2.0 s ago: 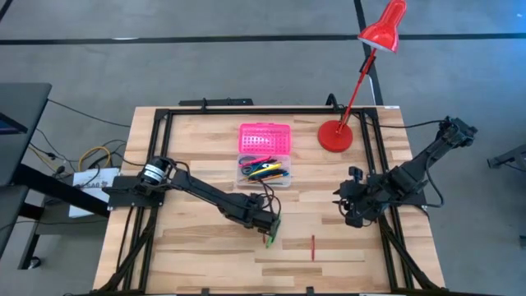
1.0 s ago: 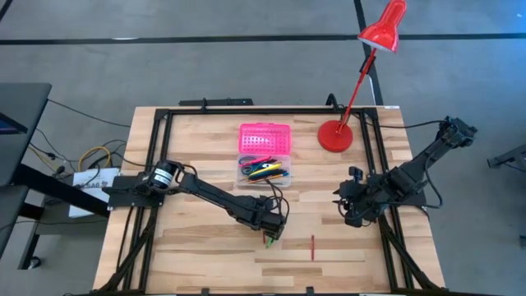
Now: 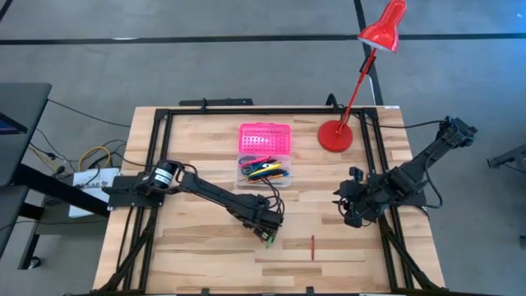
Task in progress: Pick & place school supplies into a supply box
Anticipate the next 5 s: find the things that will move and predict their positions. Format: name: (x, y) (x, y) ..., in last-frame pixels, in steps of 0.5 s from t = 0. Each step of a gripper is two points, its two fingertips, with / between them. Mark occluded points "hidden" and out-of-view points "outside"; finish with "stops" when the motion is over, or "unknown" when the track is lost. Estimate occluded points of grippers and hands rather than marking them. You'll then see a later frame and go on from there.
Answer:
red crayon: (261, 231) (253, 242) (248, 250) (250, 251) (250, 251) (251, 251) (252, 250) (254, 248) stops
robot's left gripper: (243, 221)/(253, 230) (240, 228)/(251, 235) (237, 241)/(249, 247) (242, 239)/(254, 245) (240, 238)/(252, 244) (235, 243)/(248, 246) (243, 251)/(257, 251) (250, 240)/(262, 244) (244, 237)/(256, 242) (242, 248)/(255, 251) (251, 248)/(264, 251)

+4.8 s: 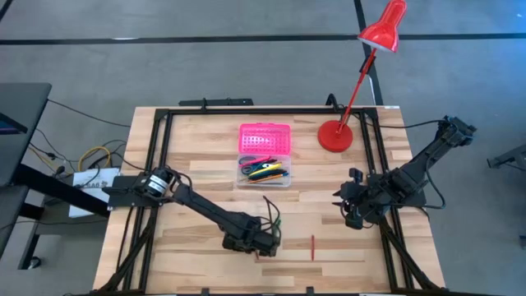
robot's left gripper: (249, 250)/(262, 253) (248, 246)/(259, 253) (248, 244)/(260, 248) (248, 242)/(260, 245) (248, 241)/(257, 243) (250, 239)/(256, 241) (248, 238)/(250, 239) (248, 238)/(249, 238) (249, 238)/(250, 238) (247, 223)/(248, 223) (253, 193)/(253, 193)

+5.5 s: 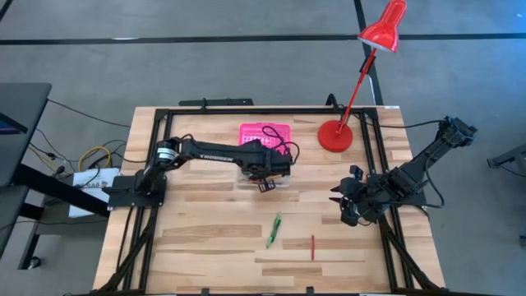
robot's left gripper: (261, 167)/(261, 168) (260, 162)/(261, 168) (257, 159)/(259, 168) (231, 178)/(235, 186) (222, 190)/(227, 197) (222, 191)/(228, 198) (224, 194)/(231, 201) (227, 194)/(233, 200) stops
robot's right gripper: (329, 198)/(331, 191) (329, 196)/(330, 190) (319, 214)/(320, 207) (318, 239)/(314, 233) (317, 243)/(312, 239) (316, 248)/(310, 244) (316, 248)/(311, 244) (315, 247)/(309, 243) (313, 247)/(309, 243) (310, 243)/(310, 243) (309, 243)/(309, 243)

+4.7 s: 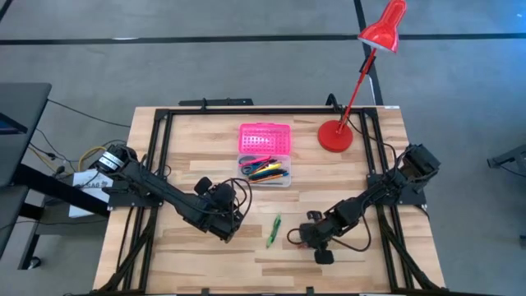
red crayon: (309, 243) (307, 240) hidden hidden hidden hidden (260, 179) stops
robot's left gripper: (227, 190)/(234, 197) (224, 189)/(230, 195) (218, 185)/(223, 191) (208, 190)/(213, 197) (206, 190)/(211, 197) (206, 190)/(212, 196) (207, 189)/(213, 195) (208, 187)/(215, 193) (223, 196)/(229, 202) (257, 204)/(261, 211) (272, 217)/(274, 224)
robot's right gripper: (310, 243)/(310, 242) (308, 243)/(308, 243) (306, 233)/(306, 232) (289, 212)/(289, 212) (274, 176)/(274, 176) (265, 167)/(265, 167) (264, 178)/(264, 177) (264, 180)/(264, 175) (270, 182)/(270, 176) (293, 207)/(292, 201) (312, 211)/(312, 205)

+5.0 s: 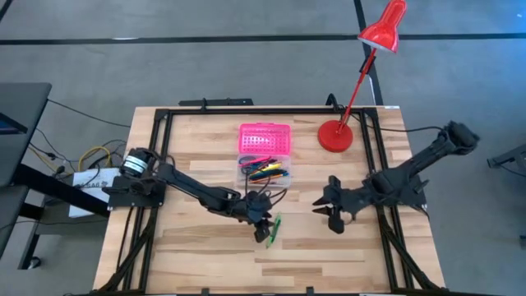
dark green crayon: (275, 231) (275, 231) (275, 231) (275, 231) (282, 235) (295, 243) (305, 250) (310, 253) (315, 256) stops
robot's left gripper: (272, 217)/(274, 224) (274, 217)/(276, 225) (273, 221)/(276, 229) (274, 217)/(277, 224) (278, 222)/(281, 229) (276, 225)/(280, 232) (274, 228)/(277, 234) (278, 233)/(281, 238) (276, 235)/(277, 239) (274, 238)/(274, 240) (272, 239)/(272, 241)
robot's right gripper: (312, 211)/(312, 205) (320, 213)/(320, 207) (321, 210)/(322, 205) (323, 212)/(323, 207) (324, 213)/(324, 208) (325, 214)/(325, 208) (324, 212)/(324, 207) (324, 213)/(324, 208) (326, 216)/(326, 210) (327, 218)/(327, 212) (330, 221)/(330, 215)

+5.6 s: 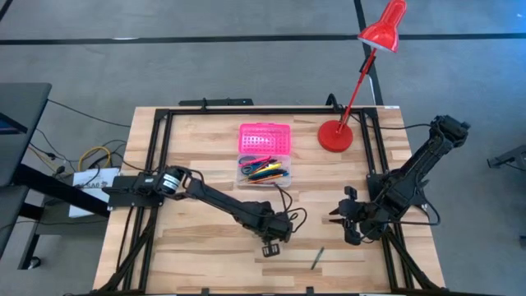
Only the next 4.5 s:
robot's left gripper: (270, 233)/(270, 234) (266, 225)/(266, 226) (267, 210)/(267, 211) (266, 181)/(266, 182) (264, 169)/(265, 172) (261, 173)/(263, 180) (268, 190)/(269, 197) (241, 199)/(243, 206) (238, 203)/(241, 209) (232, 196)/(235, 202)
robot's right gripper: (330, 220)/(330, 215) (329, 220)/(329, 214) (329, 218)/(329, 212) (329, 217)/(329, 212) (328, 217)/(329, 212) (330, 226)/(329, 220) (329, 250)/(325, 244) (317, 263)/(314, 258) (322, 259)/(318, 255) (319, 252)/(319, 251)

